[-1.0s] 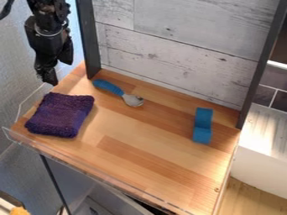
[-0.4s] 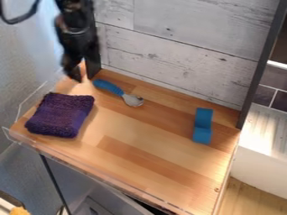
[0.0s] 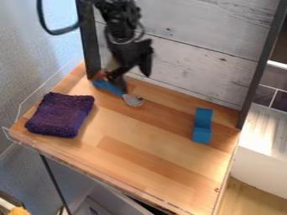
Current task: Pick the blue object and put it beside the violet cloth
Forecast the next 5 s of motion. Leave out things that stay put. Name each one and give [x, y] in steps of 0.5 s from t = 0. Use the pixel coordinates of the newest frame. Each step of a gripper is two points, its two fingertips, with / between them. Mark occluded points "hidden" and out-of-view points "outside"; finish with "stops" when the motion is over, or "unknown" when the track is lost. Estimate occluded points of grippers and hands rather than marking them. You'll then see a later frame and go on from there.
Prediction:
blue block: [203, 126] [203, 126] [203, 126] [203, 126] [202, 126] [200, 125] [196, 113] [155, 117] [115, 121] [100, 127] [104, 134]
black robot gripper: [124, 92]/[147, 76] [160, 104]/[189, 96] [182, 114]/[215, 113] [185, 127]/[217, 131] [182, 138]/[213, 142] [186, 137]/[210, 141] [184, 127]/[208, 127] [147, 133]/[170, 127] [111, 139]/[131, 127] [97, 146]/[118, 130] [99, 153]/[122, 136]

